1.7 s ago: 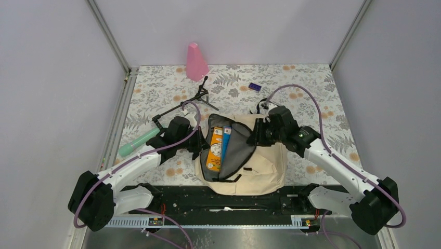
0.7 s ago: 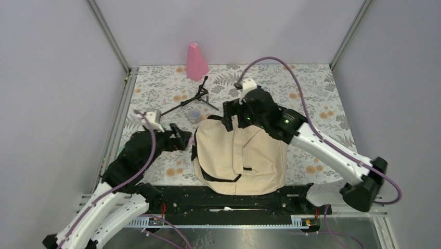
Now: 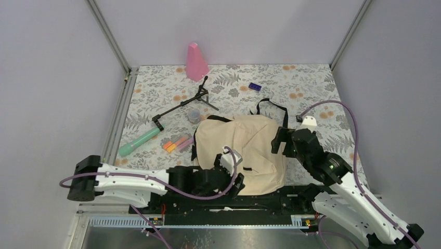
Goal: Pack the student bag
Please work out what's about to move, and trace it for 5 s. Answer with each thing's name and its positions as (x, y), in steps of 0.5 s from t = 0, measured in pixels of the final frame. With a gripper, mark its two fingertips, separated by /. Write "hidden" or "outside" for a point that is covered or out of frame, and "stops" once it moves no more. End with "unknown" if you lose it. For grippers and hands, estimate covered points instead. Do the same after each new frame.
beige backpack: (240, 155) (240, 155) (240, 155) (240, 154) (241, 150) (244, 146) (247, 145) stops
robot's left gripper: (232, 172)/(244, 185) (236, 175)/(244, 181) (239, 175)/(241, 177) (235, 173)/(235, 173) (227, 160)/(227, 160) (212, 155)/(212, 155) (197, 141)/(197, 141) (216, 151)/(225, 152) (217, 159)/(227, 158) (220, 166)/(226, 165) (220, 167)/(226, 166)
robot's right gripper: (272, 142)/(292, 144) (273, 148)/(293, 151) (272, 149)/(291, 153) (272, 167)/(285, 170) (280, 162)/(280, 162) (283, 160)/(283, 160) stops

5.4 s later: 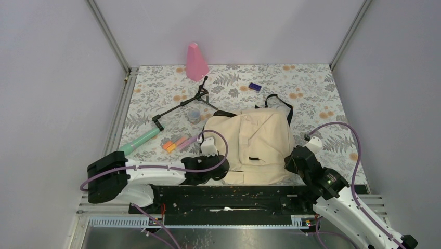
beige backpack: (249, 147) (252, 141) (254, 137) (255, 140) (256, 139) (256, 140) (258, 141) (262, 140) stops
robot's left gripper: (222, 167)/(223, 167) (215, 145)/(215, 145) (205, 136)/(205, 136) (214, 136)/(214, 136) (218, 137)/(218, 137) (218, 137)/(218, 137) (220, 133)/(220, 133) (218, 125)/(218, 125) (218, 121)/(218, 121) (223, 118)/(223, 118) (223, 121)/(223, 121)
robot's right gripper: (286, 159)/(286, 159) (290, 154)/(290, 154) (291, 152)/(292, 152) (273, 142)/(293, 141) (226, 155)/(237, 140) (218, 150)/(222, 145) (227, 151)/(227, 151) (239, 160)/(239, 160) (246, 162)/(246, 162) (249, 167)/(257, 161) (228, 153)/(245, 142)

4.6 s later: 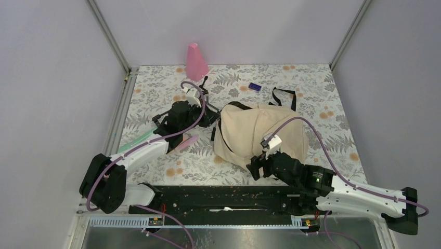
beige backpack: (262, 138) (262, 140) (264, 142) (266, 144) (269, 149) (269, 152) (268, 152) (267, 152) (267, 153) (268, 155) (268, 157)
robot's left gripper: (220, 115)/(221, 115) (222, 121)/(222, 121) (220, 123)/(220, 123) (222, 125)/(222, 125) (222, 124)/(222, 124) (226, 128)/(226, 128) (223, 131)/(223, 131) (222, 131)/(222, 131) (220, 131)/(220, 131) (220, 132)/(220, 133) (223, 138)/(223, 138)
robot's right gripper: (246, 165)/(261, 155) (219, 148)/(237, 137) (223, 141)/(223, 141) (238, 159)/(238, 159) (246, 173)/(246, 173) (248, 180)/(249, 180) (240, 172)/(253, 161) (217, 156)/(230, 148) (221, 147)/(225, 145) (224, 155)/(224, 155) (228, 162)/(228, 162)

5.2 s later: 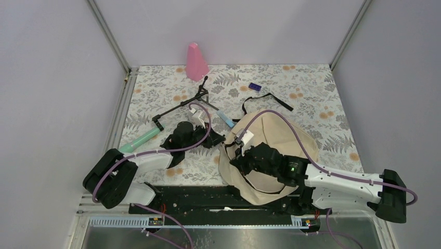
beige backpack: (268, 157) (269, 158) (268, 157) (267, 157) (263, 159) (259, 159) (260, 147) stops
robot's left gripper: (224, 137)/(224, 137) (230, 136)/(230, 136) (238, 125)/(238, 125) (240, 124)/(240, 124) (234, 111)/(235, 111) (210, 93)/(227, 95) (187, 123)/(203, 122) (199, 137)/(214, 135) (214, 150)/(227, 148) (222, 144)/(222, 144) (222, 143)/(222, 143)
robot's right gripper: (230, 162)/(230, 162) (230, 164)/(230, 164) (231, 162)/(231, 162) (231, 161)/(231, 161) (228, 168)/(228, 168) (231, 154)/(231, 154) (222, 123)/(225, 122) (243, 110)/(264, 108) (265, 141)/(281, 146) (266, 156)/(274, 165) (268, 154)/(272, 162)

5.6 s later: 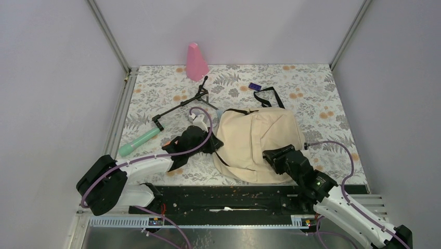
robot's left gripper: (222, 143)/(223, 143) (222, 143)/(222, 143) (223, 136)/(224, 137) (220, 135)/(220, 135) (207, 127)/(223, 134) (233, 149)/(250, 158) (241, 153)/(259, 160) (249, 155)/(252, 156) (245, 156)/(245, 157) stops
robot's right gripper: (264, 151)/(267, 158) (265, 151)/(266, 152) (270, 143)/(270, 143) (273, 131)/(273, 131) (269, 127)/(277, 132) (273, 143)/(284, 151) (272, 144)/(283, 152) (266, 147)/(280, 151) (247, 156)/(256, 152) (247, 159)/(251, 157) (248, 158)/(248, 158)

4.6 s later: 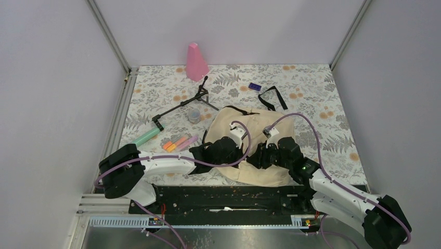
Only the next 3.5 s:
robot's left gripper: (244, 156)/(244, 156) (243, 156)/(244, 156) (243, 156)/(244, 156) (244, 155)/(245, 155) (242, 155)/(243, 156) (242, 153)/(243, 153) (239, 148)/(249, 153) (237, 138)/(251, 143)
robot's right gripper: (247, 160)/(250, 158) (250, 154)/(250, 154) (253, 143)/(253, 143) (257, 128)/(257, 128) (264, 116)/(264, 116) (263, 115)/(263, 115) (266, 105)/(279, 106) (262, 126)/(275, 128)

